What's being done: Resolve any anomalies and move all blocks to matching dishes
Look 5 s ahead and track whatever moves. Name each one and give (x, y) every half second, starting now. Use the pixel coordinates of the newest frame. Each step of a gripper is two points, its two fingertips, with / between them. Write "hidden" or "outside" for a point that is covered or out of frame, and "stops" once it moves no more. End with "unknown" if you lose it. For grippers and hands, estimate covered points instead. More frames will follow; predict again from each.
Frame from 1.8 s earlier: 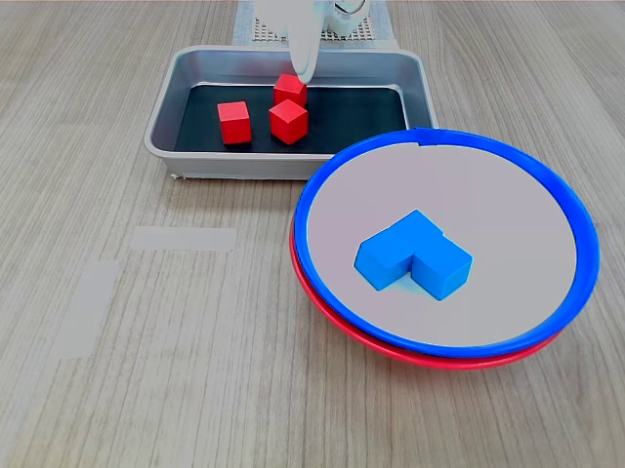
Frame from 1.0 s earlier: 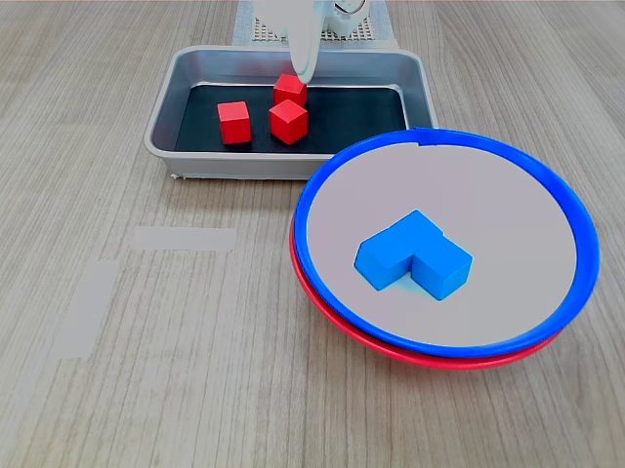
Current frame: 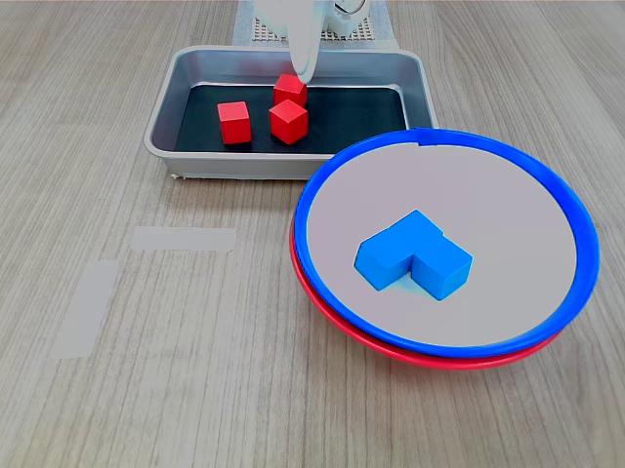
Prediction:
blue-rimmed dish: (446, 243) (446, 243) (446, 243) (446, 243) (446, 243) (453, 244) (451, 240) (457, 238) (406, 217) (341, 190) (275, 163)
blue cube: (382, 260) (382, 260) (382, 260) (382, 260) (382, 260) (384, 255) (390, 264) (397, 268) (354, 253) (298, 234) (243, 214)
blue cube: (416, 237) (416, 237) (416, 237) (416, 237) (416, 237) (421, 229) (422, 236) (427, 241) (387, 225) (336, 204) (285, 184)
blue cube: (441, 268) (441, 268) (441, 268) (441, 268) (441, 268) (445, 264) (449, 273) (457, 277) (417, 261) (364, 242) (311, 222)
white robot gripper: (306, 82)/(302, 75) (307, 76)/(308, 65) (382, 136)/(402, 136) (394, 117)/(422, 121) (388, 149)/(410, 149) (393, 155)/(424, 163) (387, 153)/(423, 164) (383, 158)/(418, 171) (352, 135)/(374, 149) (314, 105)/(320, 119) (275, 74)/(266, 89)

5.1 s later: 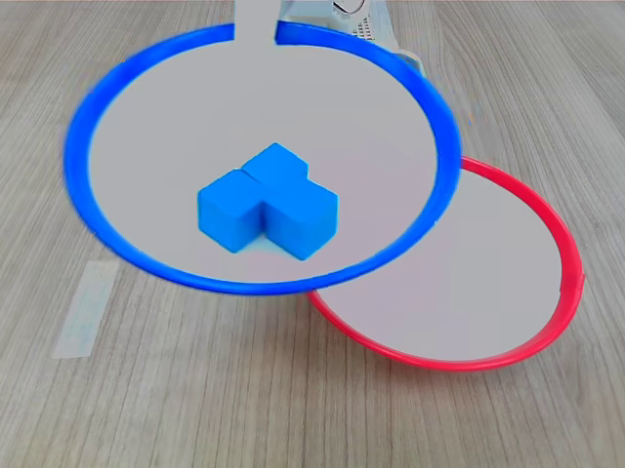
blue-rimmed dish: (262, 158) (126, 185) (119, 235) (124, 268) (128, 266) (131, 264) stops
blue cube: (231, 211) (99, 228) (94, 274) (101, 303) (107, 302) stops
blue cube: (274, 179) (151, 202) (143, 247) (146, 276) (150, 275) stops
blue cube: (301, 218) (162, 242) (152, 288) (156, 316) (160, 313) stops
red cube: hidden (289, 122) (289, 122) (289, 122) (289, 122) (289, 122) (289, 122) (289, 122) (289, 122) (380, 125) (446, 191)
white robot gripper: (268, 68)/(255, 83) (174, 95)/(152, 110) (167, 140)/(146, 156) (169, 171)/(148, 188) (169, 175)/(153, 191) (179, 166)/(172, 181) (212, 97)/(229, 106) (255, 94)/(290, 109) (271, 111)/(301, 128) (362, 119)/(392, 139) (416, 154)/(458, 176)

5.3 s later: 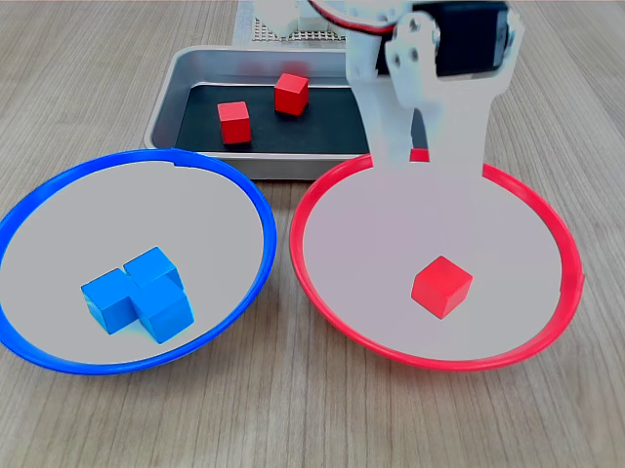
red cube: (441, 287) (441, 287) (441, 287) (441, 287) (441, 287) (448, 291) (453, 293) stops
red cube: (234, 123) (234, 123) (234, 123) (240, 120) (332, 159) (399, 235) (404, 267) stops
red cube: (290, 94) (290, 94) (290, 94) (290, 94) (290, 94) (290, 94) (290, 94) (293, 96) (297, 101) (299, 109) (327, 122)
white robot gripper: (395, 202)/(455, 222) (237, 90)/(235, 94) (227, 104)/(232, 122) (232, 113)/(245, 137) (322, 152)/(343, 183) (358, 148)/(388, 176) (294, 94)/(321, 120) (272, 80)/(283, 106) (286, 93)/(285, 119) (292, 103)/(291, 130) (318, 119)/(322, 146)

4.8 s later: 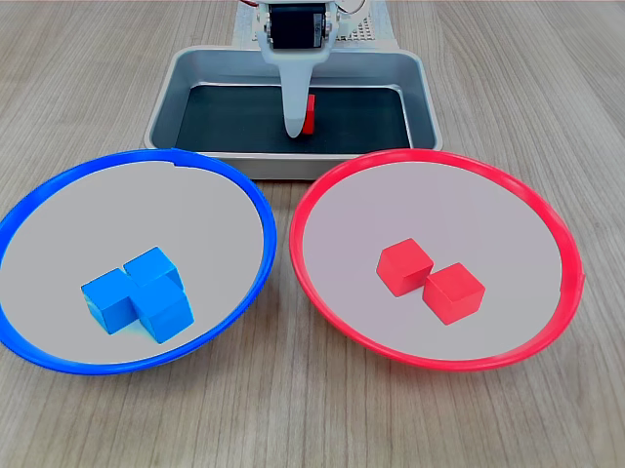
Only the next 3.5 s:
red cube: (300, 114) (368, 134) (425, 214) (444, 262) stops
white robot gripper: (295, 109)/(294, 137) (352, 135)/(364, 159) (400, 163)/(443, 184) (388, 152)/(433, 165) (340, 113)/(358, 114) (302, 82)/(298, 73) stops

